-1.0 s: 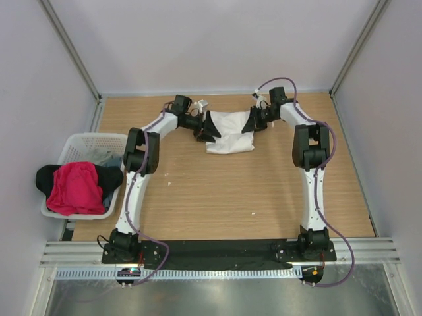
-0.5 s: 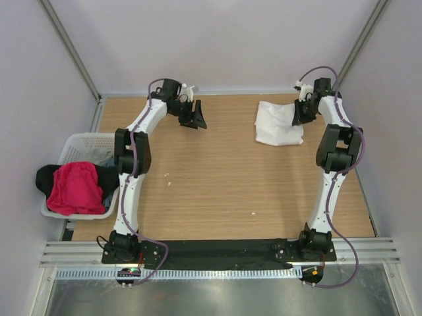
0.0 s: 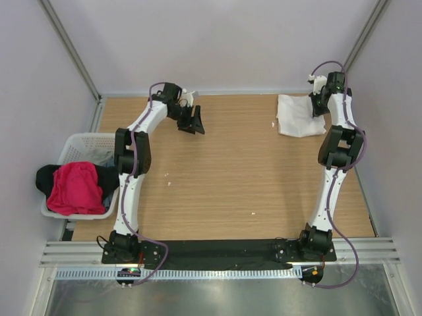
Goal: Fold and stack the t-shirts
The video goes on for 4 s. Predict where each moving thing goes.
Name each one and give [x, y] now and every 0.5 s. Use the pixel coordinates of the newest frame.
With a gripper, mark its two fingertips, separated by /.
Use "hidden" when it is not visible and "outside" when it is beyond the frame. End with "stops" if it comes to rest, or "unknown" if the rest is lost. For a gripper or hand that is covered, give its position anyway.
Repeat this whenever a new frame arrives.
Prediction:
folded white t-shirt: [301, 116] [308, 112] [312, 110] stops
robot's left gripper: [196, 133]/[204, 133] [196, 134]/[204, 134] [197, 135]/[206, 136] [199, 137]/[208, 138] [189, 123]/[202, 125] [163, 106]/[185, 110] [158, 109]/[180, 113] [125, 116]/[150, 126] [109, 128]/[134, 140]
robot's right gripper: [314, 115]/[315, 115] [322, 111]/[323, 111] [324, 110]/[325, 109] [324, 109]/[337, 106] [321, 84]/[345, 84] [269, 118]/[288, 116] [273, 134]/[294, 132] [275, 143]/[297, 144] [278, 149]/[301, 151]

